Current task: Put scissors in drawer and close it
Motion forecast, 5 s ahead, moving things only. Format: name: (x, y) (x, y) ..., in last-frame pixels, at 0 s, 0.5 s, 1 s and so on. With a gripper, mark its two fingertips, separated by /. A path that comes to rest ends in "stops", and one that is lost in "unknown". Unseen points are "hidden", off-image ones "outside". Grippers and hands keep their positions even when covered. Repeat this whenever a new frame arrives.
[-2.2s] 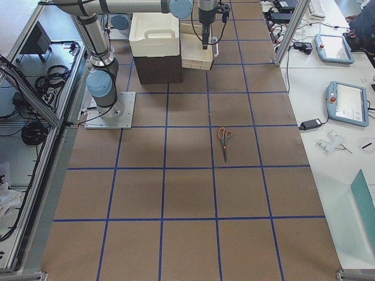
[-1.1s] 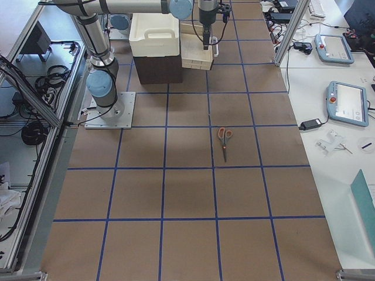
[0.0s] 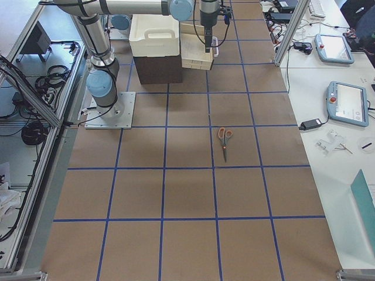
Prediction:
robot's right gripper: (208, 41)/(208, 52) (209, 53)/(215, 65) (210, 71)/(222, 82) (212, 91)/(228, 99) (218, 113)/(235, 118) (219, 130)/(236, 131) (222, 140)/(239, 140) (222, 143)/(238, 143) (219, 143)/(234, 143) (216, 142)/(231, 142) (221, 144)/(228, 143)

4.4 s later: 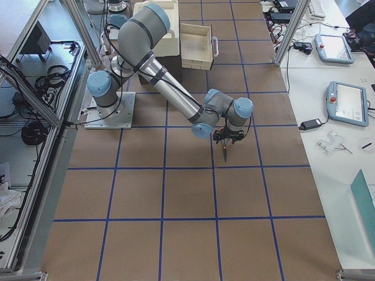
orange-handled scissors: (225, 142) (227, 141) (228, 141) (226, 117) (224, 87) (221, 59) (211, 52) (200, 45) (196, 43) (196, 45) (196, 46)
robot's right gripper: (217, 142)/(232, 142) (219, 144)/(230, 143) (224, 144)/(230, 143) (232, 128)/(237, 126) (229, 89)/(234, 88) (218, 60)/(223, 59) (205, 43)/(210, 43) (196, 42)/(200, 42) (192, 44)/(197, 44) (192, 43)/(199, 44) (195, 36)/(210, 38)

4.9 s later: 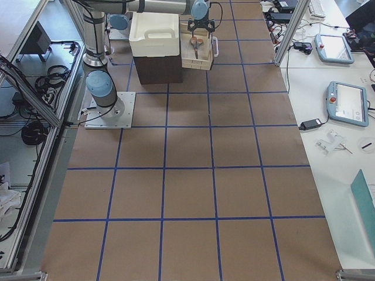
robot's left gripper: outside outside outside outside outside outside outside/(223, 3) (231, 11)/(232, 19) (232, 30)/(232, 36) (229, 39)/(230, 46) (224, 42)/(224, 49)
robot's right gripper: (194, 37)/(208, 38) (207, 36)/(220, 42) (216, 50)/(224, 60) (215, 50)/(220, 61) (208, 47)/(211, 58) (206, 45)/(210, 56) (205, 43)/(207, 55) stops

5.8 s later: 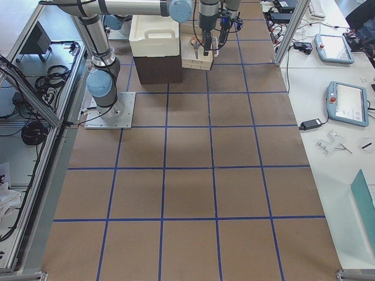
orange-handled scissors: (196, 46) (195, 46) (193, 46) (191, 45) (190, 45) (188, 45) (187, 45) (184, 44) (182, 44) stops
wooden drawer with white handle: (196, 47) (195, 46) (194, 46) (192, 45) (190, 45) (189, 45) (187, 45) (185, 44) (182, 44) stops
robot's left gripper: (220, 40)/(220, 47) (219, 39)/(219, 47) (216, 38)/(216, 45) (214, 37)/(213, 44) (212, 37)/(212, 44) (211, 37)/(210, 43) (210, 36)/(209, 43) (208, 36)/(207, 43) (205, 37)/(203, 44) (202, 37)/(201, 44) (207, 35)/(206, 42)

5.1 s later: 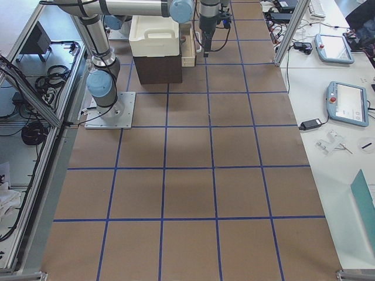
wooden drawer with white handle: (180, 44) (180, 44) (180, 44) (178, 44) (176, 44) (174, 44) (171, 44) (169, 44) (167, 44) stops
robot's left gripper: (207, 36)/(207, 43) (207, 39)/(209, 46) (204, 40)/(208, 48) (200, 39)/(204, 48) (198, 37)/(201, 46) (195, 37)/(197, 46) (192, 37)/(194, 46) (189, 37)/(191, 46) (187, 36)/(189, 46) stops

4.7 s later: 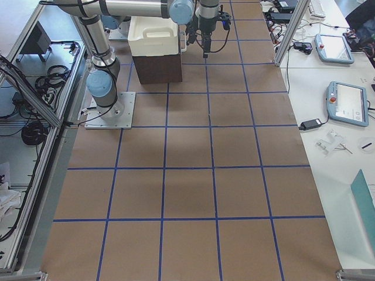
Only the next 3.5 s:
robot's left gripper: (185, 35)/(186, 45) (186, 34)/(187, 44) (193, 30)/(194, 39) (199, 12)/(199, 21) outside outside outside outside

